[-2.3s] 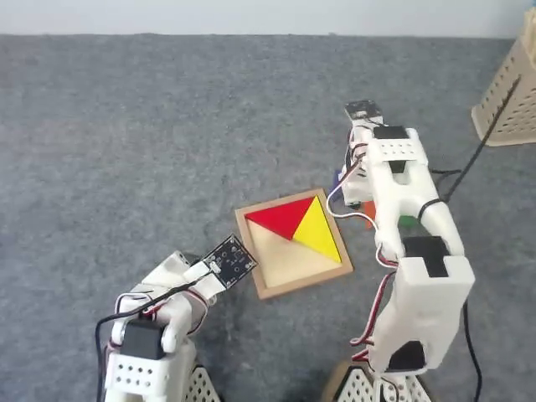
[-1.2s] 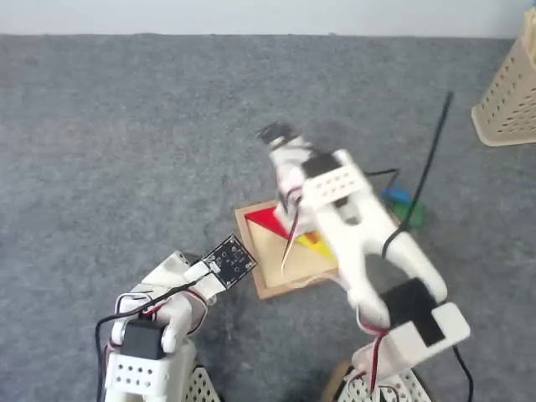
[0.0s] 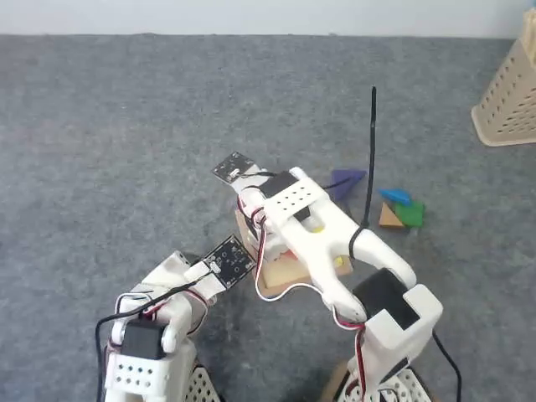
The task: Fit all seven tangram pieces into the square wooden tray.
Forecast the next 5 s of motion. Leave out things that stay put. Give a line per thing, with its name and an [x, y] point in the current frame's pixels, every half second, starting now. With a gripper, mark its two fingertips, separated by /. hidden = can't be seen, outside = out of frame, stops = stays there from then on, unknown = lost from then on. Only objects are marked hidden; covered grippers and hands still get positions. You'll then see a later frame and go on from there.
orange parallelogram: [280, 247] [284, 246] [285, 246] [284, 244] [282, 245] [281, 246] [281, 246] [281, 247] [277, 248] [272, 247] [267, 243]
right gripper: [271, 250]/[286, 238] [276, 249]/[291, 238] [276, 247]/[293, 235] [283, 237]/[301, 226] [283, 240]/[299, 230] [281, 246]/[296, 237] [283, 248]/[297, 239] [284, 249]/[298, 241] [283, 254]/[296, 246] [276, 259]/[288, 250] [265, 255]/[276, 245]

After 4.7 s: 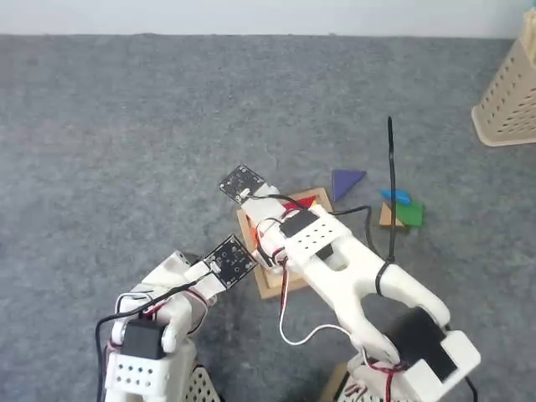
right gripper: [271, 261]/[281, 252] [261, 250]/[272, 241] [267, 241]/[278, 232] [287, 229]/[299, 221] [314, 216]/[326, 210] [341, 204]/[354, 199] [357, 197]/[371, 194] [370, 192]/[387, 190] [384, 188]/[402, 186] [387, 197]/[409, 194] [383, 214]/[409, 207]

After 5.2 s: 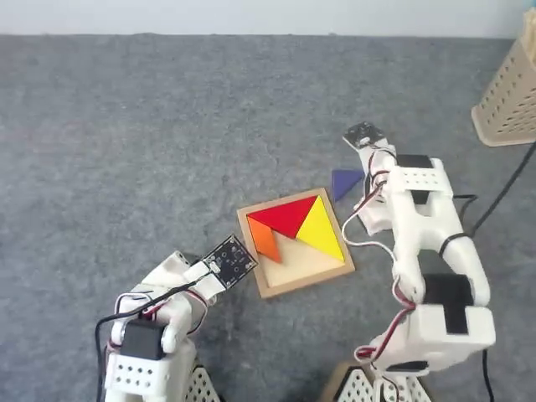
small brown triangle: hidden hidden hidden hidden [375, 219] hidden [299, 250] [299, 252] [293, 252] [290, 252] hidden
right gripper: [380, 224]/[408, 214] [384, 218]/[412, 209] [387, 218]/[409, 210] [377, 218]/[397, 211] [368, 218]/[385, 211] [320, 233]/[333, 221] [299, 252]/[306, 237] [296, 256]/[301, 238] [302, 241]/[313, 228] [303, 241]/[315, 232] [296, 249]/[307, 241]

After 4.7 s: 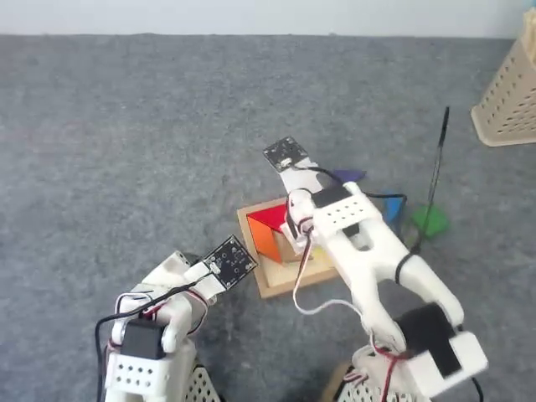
right gripper: [300, 246]/[312, 239] [293, 250]/[304, 243] [287, 254]/[297, 246] [281, 257]/[291, 250] [280, 259]/[290, 251] [281, 261]/[291, 253] [285, 265]/[295, 258] [279, 274]/[288, 265] stops

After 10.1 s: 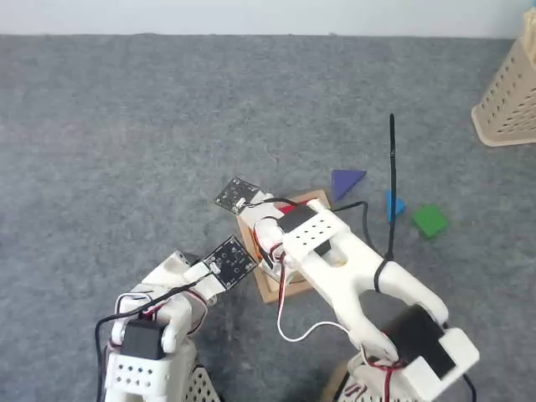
right gripper: [277, 276]/[286, 267] [277, 276]/[286, 267] [287, 270]/[296, 260] [282, 273]/[291, 264] [282, 263]/[291, 254] [277, 279]/[286, 270] [288, 269]/[297, 260] [286, 270]/[294, 261] [285, 275]/[293, 266] [288, 281]/[296, 271] [289, 281]/[297, 271]

